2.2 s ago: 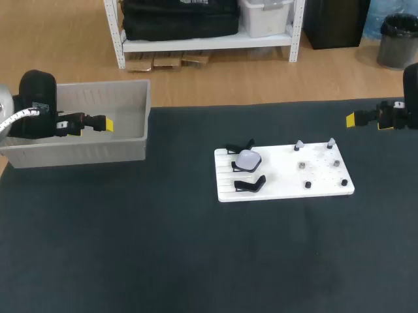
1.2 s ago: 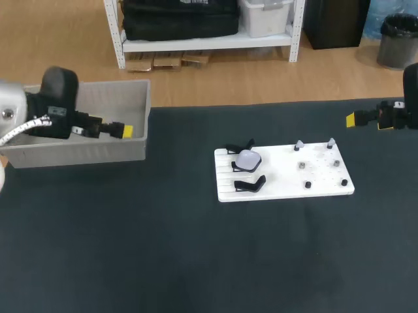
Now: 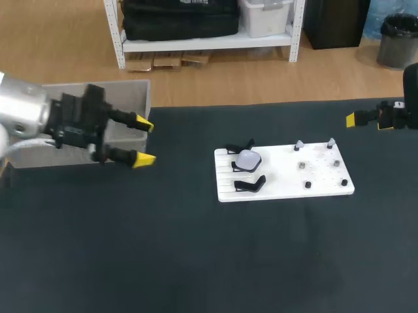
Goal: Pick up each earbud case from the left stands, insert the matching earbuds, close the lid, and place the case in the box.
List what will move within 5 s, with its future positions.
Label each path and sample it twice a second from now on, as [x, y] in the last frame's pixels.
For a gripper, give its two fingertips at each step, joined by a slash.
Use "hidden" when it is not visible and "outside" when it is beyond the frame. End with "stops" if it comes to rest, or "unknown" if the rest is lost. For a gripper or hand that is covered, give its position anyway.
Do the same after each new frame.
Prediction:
lavender earbud case: [248, 160] [248, 160] [248, 160] [248, 160] [248, 160] [248, 159] [248, 159] [245, 151] [241, 138] [245, 128] [252, 128]
robot's left gripper: [152, 129]/[153, 158] [190, 140]/[198, 169] [201, 142]/[209, 170] [225, 145]/[233, 172] [240, 149]/[247, 173] [246, 153]/[251, 169] [247, 158]/[251, 168] [249, 159]/[250, 165] [243, 144]/[245, 151] [249, 127]/[250, 134] [256, 128]/[257, 136]
robot's right gripper: [350, 123]/[379, 125] [350, 123]/[379, 125] [350, 123]/[379, 125] [350, 123]/[379, 125] [350, 123]/[379, 125] [350, 123]/[379, 125] [350, 123]/[379, 125] [350, 123]/[379, 125] [348, 124]/[378, 126] [290, 143]/[318, 140] [268, 142]/[296, 138]

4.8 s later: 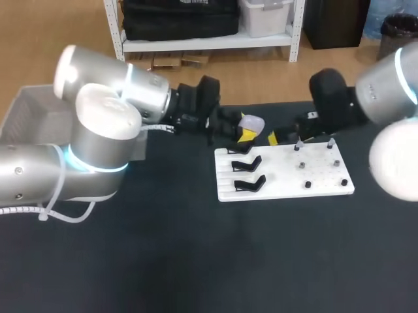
lavender earbud case: [251, 125] [253, 131] [255, 131] [244, 115] [243, 109] [250, 109] [257, 109] stops
robot's left gripper: [253, 126]/[254, 134] [258, 133]/[259, 140] [257, 135]/[257, 143] [248, 119]/[249, 126] [244, 111]/[245, 118] [256, 113]/[258, 119] [262, 112]/[263, 119] stops
robot's right gripper: [273, 143]/[301, 138] [263, 139]/[289, 135] [265, 131]/[291, 127] [305, 131]/[336, 122] [307, 131]/[341, 119] [317, 143]/[350, 130] [320, 147]/[351, 135] [327, 146]/[345, 140] [327, 147]/[341, 142] stops

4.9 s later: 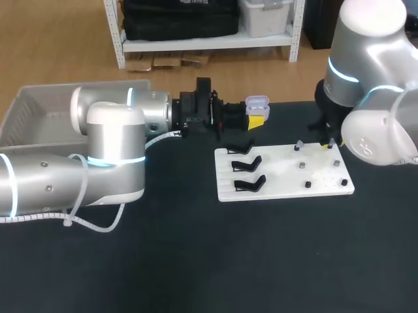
lavender earbud: [331, 142] [334, 139] [336, 137] [333, 121] [332, 111] [312, 108] [273, 100] [275, 101] [265, 99] [261, 101] [262, 103]
robot's right gripper: [328, 147]/[340, 144] [330, 146]/[337, 144] [333, 140]/[339, 138] [331, 121]/[338, 120] [329, 111]/[337, 110] [309, 109]/[317, 110] [271, 101]/[279, 103] [273, 101]/[280, 103] [264, 99]/[272, 101] [260, 101]/[267, 103] [260, 103]/[267, 105]

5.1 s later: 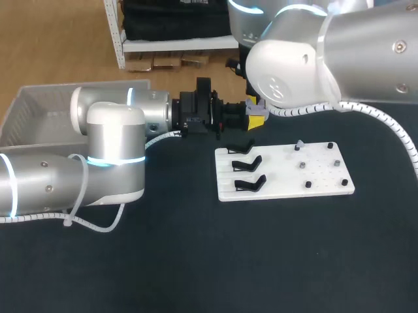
robot's right gripper: [261, 104]/[268, 105] [261, 106]/[268, 107] [261, 109]/[268, 110] [247, 98]/[277, 104] [272, 115]/[315, 122] [296, 139]/[337, 149] [290, 141]/[329, 151] [286, 141]/[322, 153] [292, 145]/[312, 152] [293, 146]/[309, 152] [296, 146]/[309, 152]

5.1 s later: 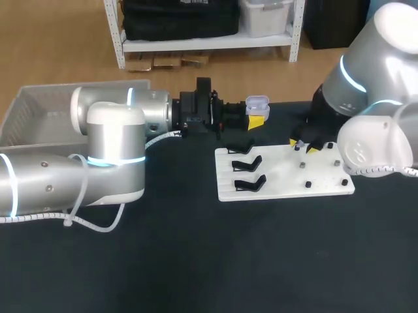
lavender earbud: [299, 144] [299, 144] [301, 141] [304, 137] [305, 131] [299, 123] [283, 124] [258, 104] [253, 97] [253, 99] [254, 103]
robot's right gripper: [295, 146]/[308, 151] [295, 146]/[305, 150] [298, 147]/[305, 150] [297, 143]/[303, 146] [304, 132]/[311, 133] [297, 124]/[304, 125] [280, 127]/[288, 127] [252, 104]/[260, 103] [251, 101]/[258, 100] [250, 105]/[257, 103] [252, 107]/[258, 106]

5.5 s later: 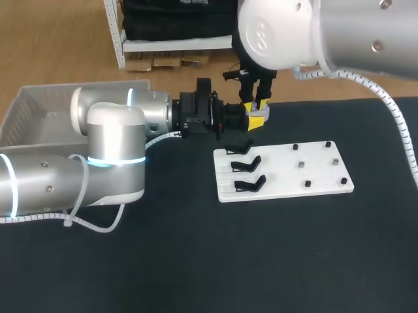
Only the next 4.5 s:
robot's right gripper: [252, 110]/[259, 109] [251, 110]/[257, 109] [246, 109]/[258, 106] [245, 110]/[258, 107] [245, 113]/[259, 109] [245, 115]/[261, 111] [246, 111]/[262, 107] [244, 105]/[257, 103] [241, 108]/[254, 105] [248, 87]/[261, 84]

